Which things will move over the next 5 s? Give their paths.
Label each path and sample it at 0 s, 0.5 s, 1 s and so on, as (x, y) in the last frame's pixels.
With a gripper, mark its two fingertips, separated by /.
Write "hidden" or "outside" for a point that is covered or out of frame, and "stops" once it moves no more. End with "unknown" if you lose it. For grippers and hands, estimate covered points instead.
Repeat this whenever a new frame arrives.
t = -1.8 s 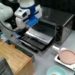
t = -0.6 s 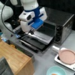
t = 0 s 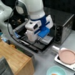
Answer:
gripper: (40, 42)/(47, 36) (44, 51)/(52, 44) (49, 59)/(57, 51) (50, 65)/(58, 56) (51, 72)/(58, 62) outside/(57, 67) outside/(57, 68) outside/(58, 68) outside/(58, 69) outside/(59, 71) outside/(60, 71)

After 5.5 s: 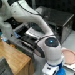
gripper: outside/(60, 72) outside/(60, 72) outside/(58, 74) outside outside/(58, 74) (55, 74)/(58, 71) (57, 71)/(59, 67) (60, 66)/(62, 62) (64, 59)/(66, 56) (65, 56)/(67, 53) (64, 55)/(67, 52)

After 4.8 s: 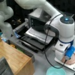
gripper: (65, 55)/(67, 52) (64, 55)/(66, 52) (64, 54)/(66, 52) (65, 55)/(67, 52) (64, 57)/(68, 51) (64, 57)/(69, 50) (63, 56)/(69, 49) (60, 60)/(65, 52) (54, 67)/(59, 58) (49, 74)/(54, 64) outside/(53, 68)

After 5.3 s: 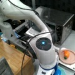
teal bowl: (56, 74) (56, 74) (56, 74) (56, 74) (56, 74) (56, 74) (57, 74) (58, 73) (58, 73) (58, 71) (58, 68)
gripper: outside/(55, 72) outside outside outside outside outside outside outside outside outside outside

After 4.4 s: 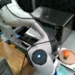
teal bowl: (58, 72) (58, 69) (59, 64) (59, 61) (60, 53) (60, 46) (59, 40) (57, 37) (50, 35) (43, 34) (43, 33)
gripper: outside outside (54, 74)/(54, 74) (53, 71)/(53, 70) (54, 62)/(54, 62) (55, 54)/(55, 54) (55, 47)/(55, 47) (52, 44)/(53, 44) (45, 41)/(45, 41) (38, 40)/(38, 40) (38, 39)/(38, 39)

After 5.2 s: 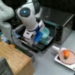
teal bowl: (43, 33) (41, 32) (39, 32) (38, 32) (38, 32) (38, 33) stops
gripper: (38, 38)/(39, 38) (37, 37)/(37, 37) (34, 37)/(34, 36) (34, 36)/(34, 36) (34, 36)/(35, 36) (34, 37)/(36, 35) (33, 39)/(37, 33) (32, 39)/(38, 32) (33, 38)/(39, 32) (35, 38)/(41, 32) (38, 39)/(45, 33)

